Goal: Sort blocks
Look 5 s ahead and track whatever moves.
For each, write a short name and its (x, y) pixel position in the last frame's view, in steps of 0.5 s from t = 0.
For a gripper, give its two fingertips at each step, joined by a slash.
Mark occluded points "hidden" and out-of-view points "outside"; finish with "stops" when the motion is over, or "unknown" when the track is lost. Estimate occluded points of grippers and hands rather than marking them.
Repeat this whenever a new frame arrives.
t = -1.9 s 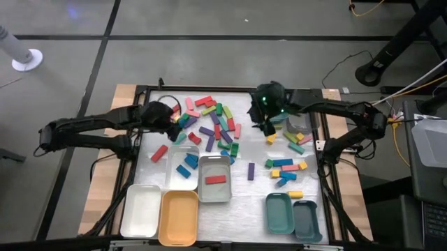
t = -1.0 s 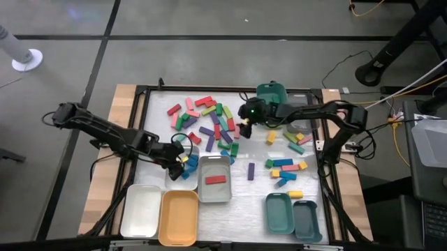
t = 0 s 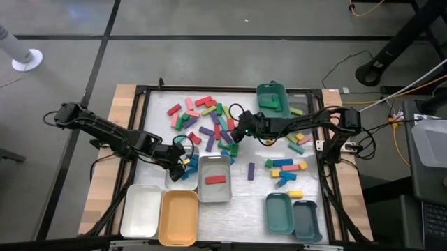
pink block: hidden hidden hidden hidden (242, 140) (256, 160) (272, 186) (278, 199) (282, 209) (279, 207) (277, 207)
robot's left gripper: (181, 168)/(184, 172) (181, 168)/(184, 172) (181, 168)/(183, 173) (181, 168)/(183, 173) (183, 165)/(185, 169) (185, 164)/(187, 168) (196, 158)/(198, 163) (202, 154)/(204, 159) stops
robot's right gripper: (235, 127)/(245, 121) (235, 132)/(246, 127) (236, 135)/(246, 130) (242, 133)/(245, 131) (239, 140)/(241, 137) (258, 163)/(258, 160) (280, 197)/(278, 192) (290, 212)/(288, 206) (288, 213)/(285, 206) (296, 209)/(293, 198) (303, 187)/(301, 177)

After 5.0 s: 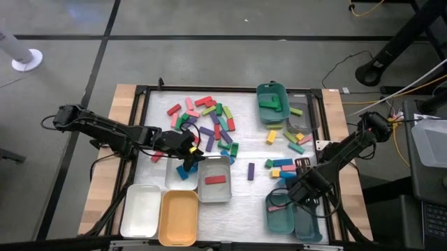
blue block: (288, 176) (288, 176) (288, 176) hidden hidden hidden hidden hidden (226, 166) (196, 164) (185, 161)
robot's left gripper: (204, 154)/(205, 158) (204, 154)/(205, 158) (204, 154)/(205, 158) (204, 154)/(205, 158) (204, 154)/(205, 158) (204, 154)/(205, 158) (204, 154)/(205, 158) (204, 154)/(206, 158) (202, 147)/(202, 153) (188, 136)/(189, 141) (171, 140)/(173, 144)
robot's right gripper: (303, 187)/(301, 177) (296, 180)/(293, 170) (291, 182)/(288, 172) (291, 182)/(288, 171) (291, 183)/(289, 175) (290, 181)/(289, 178) (304, 175)/(303, 172) (282, 161)/(282, 158) (230, 168)/(229, 165) (198, 164)/(197, 160) (188, 165)/(188, 157)

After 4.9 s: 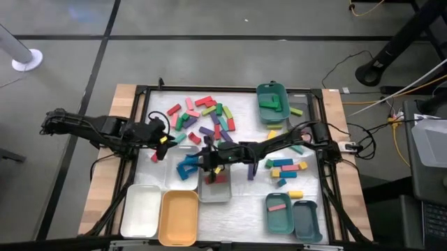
red block: (159, 153) (159, 153) hidden hidden (159, 153) (159, 153) (159, 153) (160, 151) (164, 142) stops
robot's left gripper: (175, 139)/(177, 143) (157, 151)/(160, 154) (155, 151)/(159, 154) (157, 151)/(161, 155) (159, 151)/(163, 155) (160, 147)/(166, 149) (158, 149)/(163, 150) (159, 150)/(164, 150) (165, 136)/(170, 136) (162, 133)/(167, 134) (162, 135)/(167, 138)
robot's right gripper: (190, 164)/(190, 158) (201, 155)/(200, 147) (236, 130)/(236, 121) (255, 121)/(256, 112) (259, 127)/(260, 119) (259, 127)/(259, 118) (259, 127)/(259, 118) (261, 127)/(260, 119) (274, 119)/(275, 111) (277, 134)/(278, 127) (270, 135)/(271, 128)

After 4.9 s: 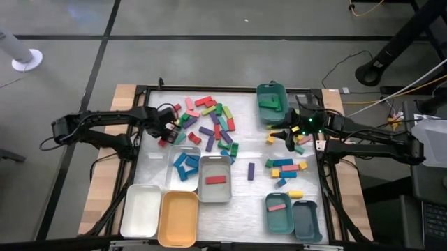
red block: (165, 139) (165, 139) (165, 139) (167, 138) (174, 129) (187, 138) (201, 152) (216, 165) stops
robot's left gripper: (162, 135)/(167, 137) (162, 134)/(169, 139) (164, 137)/(170, 141) (165, 137)/(169, 139) (175, 125)/(178, 127) (204, 135)/(206, 138) (216, 161)/(216, 166) (217, 164)/(217, 172) stops

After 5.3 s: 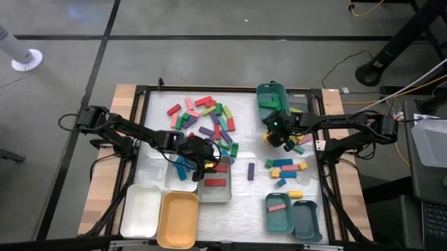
yellow block: (269, 137) (269, 137) (267, 138) (267, 139) (268, 142) (274, 154) (294, 190) (311, 213) (307, 219) stops
robot's left gripper: (218, 163)/(217, 172) (218, 163)/(217, 172) (218, 163)/(217, 172) (218, 163)/(217, 172) (218, 163)/(217, 172) (225, 153)/(225, 162) (227, 148)/(227, 158) stops
robot's right gripper: (272, 139)/(268, 134) (272, 139)/(268, 133) (271, 141)/(267, 135) (270, 145)/(268, 140) (267, 141)/(266, 136) (276, 161)/(274, 155) (297, 197)/(297, 191) (310, 219)/(310, 212) (309, 221)/(310, 213) (310, 212)/(312, 201) (301, 189)/(305, 179)

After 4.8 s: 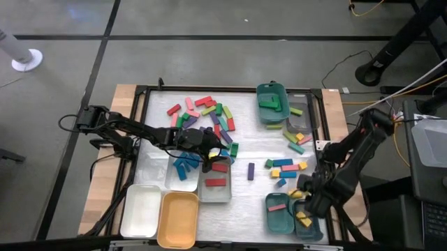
blue block: (281, 183) (281, 183) hidden hidden hidden hidden hidden hidden (211, 151) (193, 175) (188, 182)
robot's left gripper: (227, 149)/(227, 158) (227, 149)/(227, 158) (227, 149)/(227, 158) (227, 149)/(227, 158) (227, 149)/(227, 158) (227, 149)/(227, 158) (227, 149)/(227, 158) (215, 138)/(216, 147) (192, 112)/(197, 120) (182, 107)/(188, 114) (170, 104)/(177, 108)
robot's right gripper: (308, 196)/(311, 185) (288, 176)/(294, 167) (282, 180)/(289, 172) (281, 183)/(288, 175) (279, 184)/(286, 177) (279, 184)/(285, 177) (279, 178)/(281, 177) (262, 158)/(263, 156) (214, 152)/(214, 149) (193, 162)/(193, 158) (203, 157)/(202, 153)

